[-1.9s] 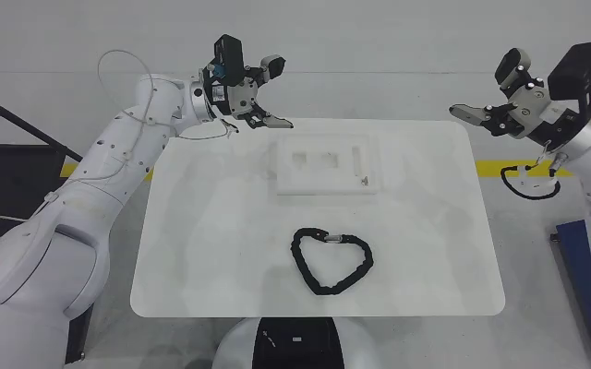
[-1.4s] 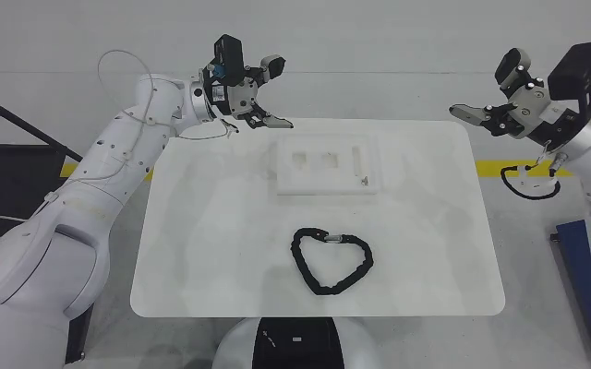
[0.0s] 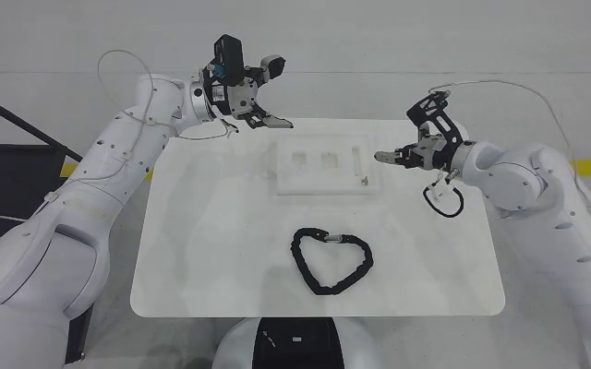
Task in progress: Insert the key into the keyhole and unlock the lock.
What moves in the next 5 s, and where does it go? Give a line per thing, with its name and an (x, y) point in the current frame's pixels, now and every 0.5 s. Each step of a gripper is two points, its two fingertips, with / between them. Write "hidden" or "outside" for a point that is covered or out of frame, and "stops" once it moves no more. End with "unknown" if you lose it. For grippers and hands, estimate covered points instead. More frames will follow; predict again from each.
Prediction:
small metal key: (365, 181) (365, 181) (365, 181) (365, 181) hidden hidden hidden hidden hidden (370, 169) (388, 165)
right gripper: (375, 156)/(415, 135) (356, 166)/(393, 150) (355, 166)/(393, 150) (350, 173)/(387, 159) (346, 178)/(377, 166) (352, 180)/(377, 170) (359, 181)/(374, 174) (363, 179)/(368, 176) (362, 174)/(368, 171) (371, 170)/(375, 167) (390, 167)/(394, 163)

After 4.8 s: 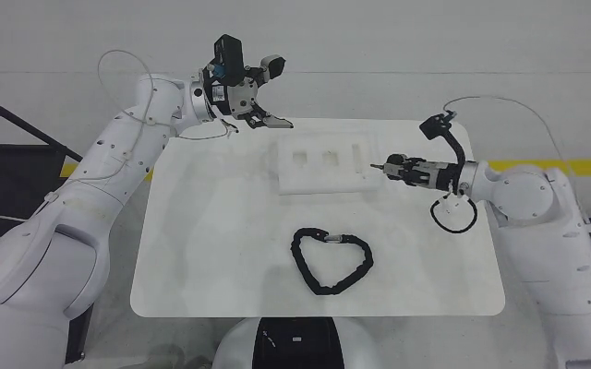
small metal key: (380, 167) (399, 161) (410, 158) stops
left gripper: (293, 126)/(284, 63) (293, 126)/(284, 63) (297, 138)/(290, 75) (309, 166)/(307, 106) (321, 195)/(324, 137) (321, 218)/(332, 164) (320, 236)/(338, 185) (324, 244)/(338, 195) (330, 260)/(337, 216) (332, 253)/(337, 224) (334, 246)/(336, 231)
right gripper: (382, 169)/(386, 165) (402, 164)/(405, 161) (414, 161)/(416, 158) stops

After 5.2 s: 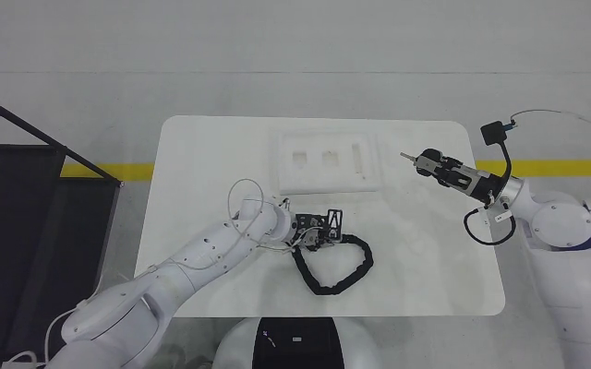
small metal key: (410, 158) (405, 170) (399, 183) (400, 191) (400, 196) (398, 198) (393, 209) (386, 202) (383, 198) (382, 194) (381, 191)
black chain lock: (331, 259) (335, 250) (338, 241) (339, 214) (343, 193) (346, 190) stops
left gripper: (334, 244)/(336, 234) (344, 233)/(345, 224) (353, 222)/(354, 213) (361, 205)/(362, 197) (367, 190)/(367, 182) (368, 184)/(368, 176) stops
right gripper: (414, 161)/(416, 158) (408, 174)/(411, 169) (402, 186)/(405, 181) (403, 194)/(406, 189) (404, 200)/(407, 195) (402, 202)/(404, 197) (397, 213)/(400, 208) (389, 206)/(392, 201) (387, 201)/(390, 195) (385, 197)/(388, 192) (384, 194)/(386, 189)

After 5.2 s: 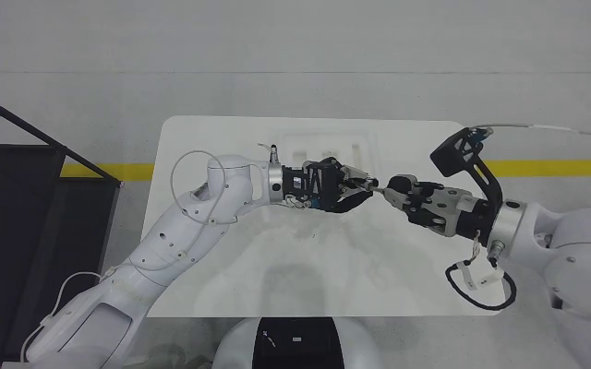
black chain lock: (347, 191) (347, 191) (346, 191) (346, 192) (347, 195) (350, 206) (355, 206) stops
left gripper: (368, 184)/(368, 176) (368, 184)/(368, 176) (368, 184)/(368, 176) (368, 184)/(368, 176) (367, 186)/(367, 177) (368, 196)/(368, 182) (372, 200)/(372, 184) stops
right gripper: (383, 193)/(386, 187) (382, 191)/(386, 186) (380, 190)/(383, 185) (368, 194)/(389, 181) (374, 208)/(412, 181) (399, 229)/(418, 182) (414, 249)/(411, 178) (406, 251)/(401, 175) (405, 263)/(392, 183) (398, 262)/(383, 182) (403, 265)/(387, 183)

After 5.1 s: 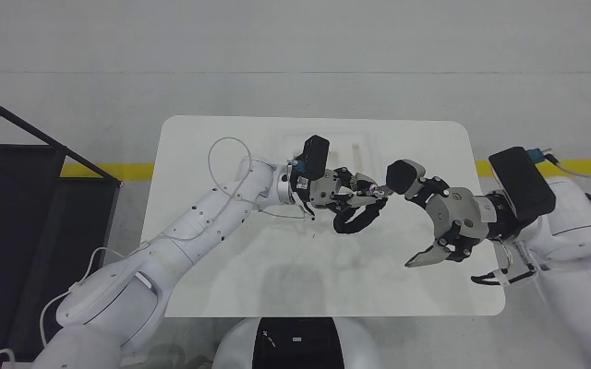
small metal key: (385, 189) (385, 189) (384, 188) (384, 188) (382, 186) (381, 185) (379, 184) (378, 183) (377, 182) (375, 182) (371, 181)
right gripper: (404, 266)/(388, 184) (405, 270)/(388, 189) (409, 262)/(386, 187) (408, 259)/(383, 185) (404, 258)/(381, 184) (401, 257)/(378, 182) (402, 252)/(378, 181) (404, 246)/(380, 177) (402, 244)/(382, 173) (397, 243)/(379, 172) (392, 229)/(385, 163)

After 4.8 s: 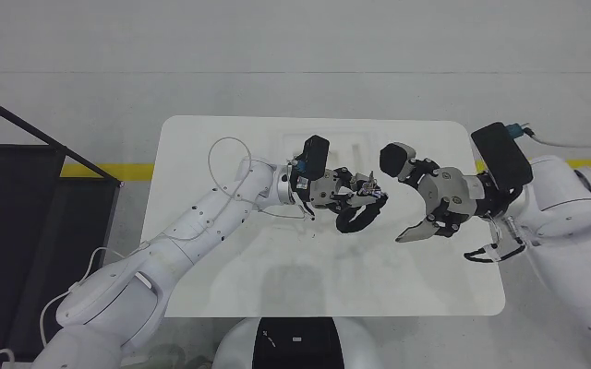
right gripper: (395, 240)/(381, 169) (388, 212)/(391, 155) (375, 193)/(377, 155) (366, 186)/(365, 165) (368, 183)/(367, 169) (371, 180)/(370, 173) (370, 179)/(370, 173) (372, 186)/(374, 176) (379, 203)/(396, 177) (380, 205)/(396, 182) (380, 202)/(389, 188)

